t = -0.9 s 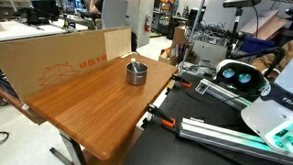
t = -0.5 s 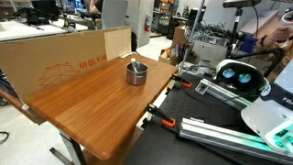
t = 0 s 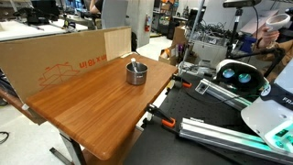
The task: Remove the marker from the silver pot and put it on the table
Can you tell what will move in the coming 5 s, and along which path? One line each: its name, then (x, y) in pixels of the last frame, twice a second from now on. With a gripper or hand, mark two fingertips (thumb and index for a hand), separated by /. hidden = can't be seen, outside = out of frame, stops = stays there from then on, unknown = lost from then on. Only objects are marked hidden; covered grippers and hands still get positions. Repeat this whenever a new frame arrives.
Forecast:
human hand: (271, 28)/(264, 29) (245, 39)/(238, 40) (238, 48)/(232, 49) outside outside outside outside outside outside outside outside
gripper: outside outside (149, 8)/(129, 4) (151, 25)/(131, 24) (154, 32)/(135, 32) (153, 40)/(134, 41) (150, 49)/(131, 51) (147, 56)/(129, 59) (140, 60)/(127, 62) (134, 60)/(130, 61) (131, 56)/(127, 56)

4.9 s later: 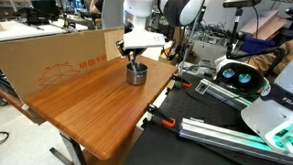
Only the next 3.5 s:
black and white marker: (134, 67) (139, 60) (144, 53) (149, 50) (153, 61) (151, 66) (150, 67) (148, 67)
human hand: outside outside outside (211, 69)/(205, 73) (209, 74)/(203, 76) (209, 79)/(203, 79) (209, 76)/(203, 77) (209, 68)/(203, 71)
gripper: (133, 58)/(128, 59) (127, 39)/(122, 39) (138, 27)/(134, 26) (149, 43)/(145, 43) (152, 54)/(148, 54) (149, 61)/(146, 62) (149, 63)/(143, 64) (146, 59)/(133, 59)

